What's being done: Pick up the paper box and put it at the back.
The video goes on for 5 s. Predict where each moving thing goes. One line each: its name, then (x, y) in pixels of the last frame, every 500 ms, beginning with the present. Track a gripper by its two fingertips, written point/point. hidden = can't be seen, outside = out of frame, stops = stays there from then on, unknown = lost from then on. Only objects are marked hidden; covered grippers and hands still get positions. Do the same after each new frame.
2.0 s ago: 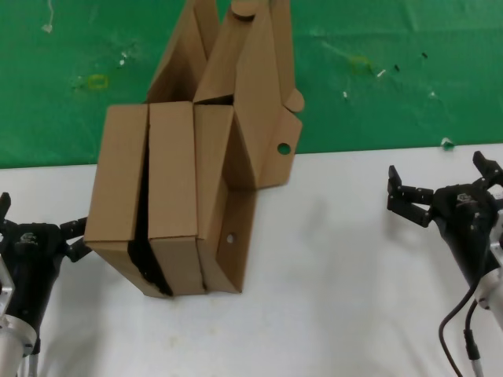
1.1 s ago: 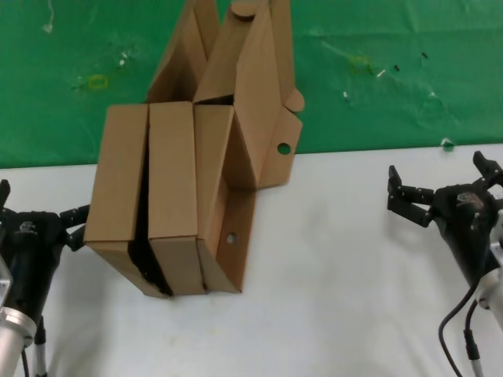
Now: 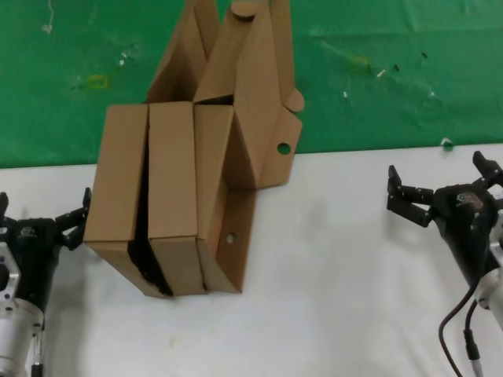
brown paper box with open lid: (247, 148) (247, 148) (245, 147) (247, 147) (249, 147) (255, 148) (261, 149) stops
brown paper box with open lid: (201, 157) (201, 157) (200, 156) (202, 156) (205, 156) (213, 157) (221, 159) stops
brown paper box with open lid: (148, 159) (148, 159) (146, 158) (152, 159) (159, 159) (167, 161) (174, 163) stops
left gripper: (2, 192)/(88, 188) (41, 200)/(115, 201) (86, 195)/(119, 198) (101, 197)/(125, 201) (116, 200)/(130, 203) (126, 200)/(139, 204) (137, 200)/(147, 204) (108, 193)/(134, 197) (77, 196)/(134, 197) (58, 198)/(130, 195) (46, 198)/(123, 192)
right gripper: (391, 166)/(477, 152) (391, 166)/(477, 152) (391, 166)/(477, 152) (391, 166)/(477, 152) (391, 166)/(477, 152) (391, 166)/(477, 152) (391, 166)/(477, 152) (392, 165)/(478, 151) (397, 163)/(484, 148) (379, 199)/(455, 167) (345, 260)/(403, 201)

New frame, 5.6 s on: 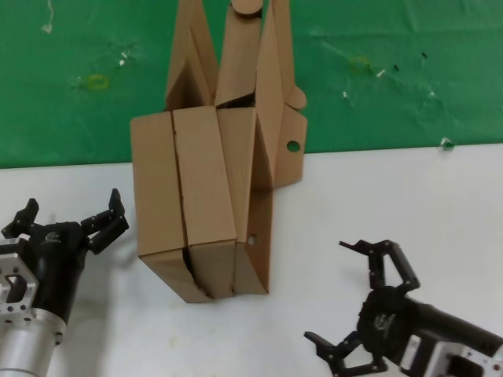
brown paper box with open lid: (262, 149) (262, 149) (262, 149) (265, 152) (271, 154) (285, 150) (329, 140) (377, 110) (425, 80) (460, 57) (438, 58)
brown paper box with open lid: (222, 160) (222, 160) (222, 160) (220, 164) (213, 169) (221, 176) stops
brown paper box with open lid: (176, 164) (176, 164) (176, 164) (173, 165) (164, 168) (167, 174) stops
left gripper: (32, 199)/(116, 188) (26, 198)/(109, 187) (30, 198)/(112, 188) (28, 201)/(110, 190) (26, 202)/(110, 192) (33, 203)/(117, 193) (44, 202)/(127, 195) (41, 209)/(123, 200) (37, 216)/(118, 205) (34, 222)/(114, 209) (30, 224)/(110, 210)
right gripper: (305, 334)/(340, 243) (261, 331)/(288, 250) (237, 311)/(253, 262) (235, 300)/(252, 276) (246, 289)/(249, 284) (274, 284)/(275, 277) (324, 269)/(322, 261) (386, 218)/(387, 211) (448, 166)/(451, 162) (494, 124)/(499, 121) (474, 114)/(482, 112)

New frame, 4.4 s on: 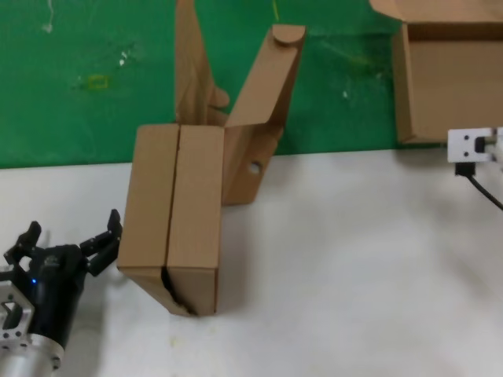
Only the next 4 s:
brown paper box with open lid: (464, 57) (443, 58) (423, 60) (417, 63) stops
left gripper: (35, 221)/(115, 209) (31, 223)/(111, 210) (28, 224)/(107, 211) (33, 216)/(114, 205) (45, 200)/(129, 193) (49, 192)/(133, 186) (40, 193)/(126, 189) (30, 194)/(118, 191) (20, 194)/(110, 193)
right gripper: (498, 126)/(501, 123) (478, 116)/(485, 114) (460, 107)/(470, 106) (460, 97)/(478, 86) (462, 82)/(499, 44) (438, 67)/(501, 6) (378, 89)/(446, 10) (346, 107)/(419, 34) (343, 123)/(424, 66)

